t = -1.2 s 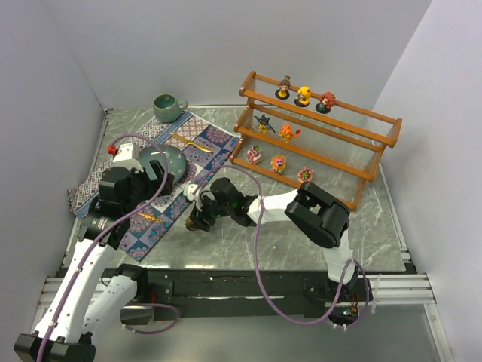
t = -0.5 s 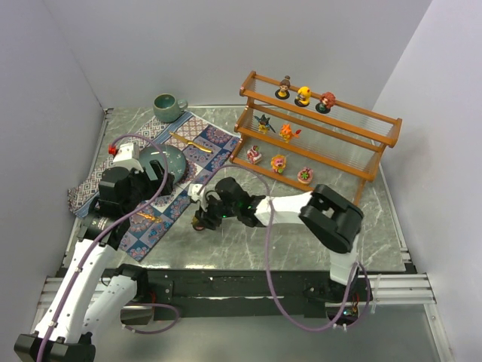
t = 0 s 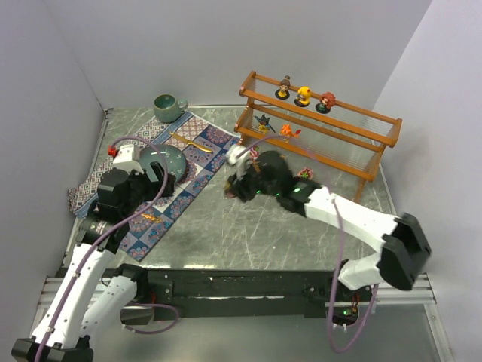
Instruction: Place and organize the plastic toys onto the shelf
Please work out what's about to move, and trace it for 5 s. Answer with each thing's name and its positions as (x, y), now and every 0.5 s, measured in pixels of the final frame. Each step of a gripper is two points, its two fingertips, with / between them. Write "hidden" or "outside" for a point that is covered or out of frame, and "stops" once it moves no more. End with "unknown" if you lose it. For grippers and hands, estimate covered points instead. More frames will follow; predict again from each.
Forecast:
blonde princess figurine in pink dress: (232, 189) (284, 144) (327, 121) (344, 113) (348, 109) (349, 108) hidden hidden (347, 109) stops
left gripper: (155, 162)/(174, 178) (160, 164)/(179, 181) (168, 167)/(184, 184) (174, 167)/(186, 185) (174, 166)/(185, 184) (173, 165)/(185, 184) (173, 165)/(185, 184) (173, 165)/(185, 184) (171, 165)/(183, 183) (153, 169)/(173, 179) (126, 188)/(154, 186)
right gripper: (236, 195)/(230, 182) (288, 155)/(283, 136) (328, 131)/(327, 112) (345, 122)/(343, 105) (348, 118)/(347, 103) (348, 117)/(346, 103) (345, 119)/(343, 105) (343, 121)/(340, 107) (348, 125)/(349, 104) (370, 153)/(402, 152) (354, 186)/(390, 191)

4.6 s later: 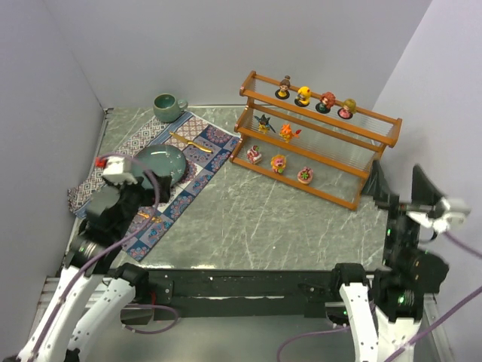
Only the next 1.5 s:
left gripper: (148, 170)/(170, 178) (122, 190)/(151, 187) (115, 189)/(144, 184) (115, 189)/(145, 183)
right gripper: (375, 161)/(416, 165) (350, 189)/(385, 194) (346, 193)/(379, 198) (346, 193)/(379, 199)

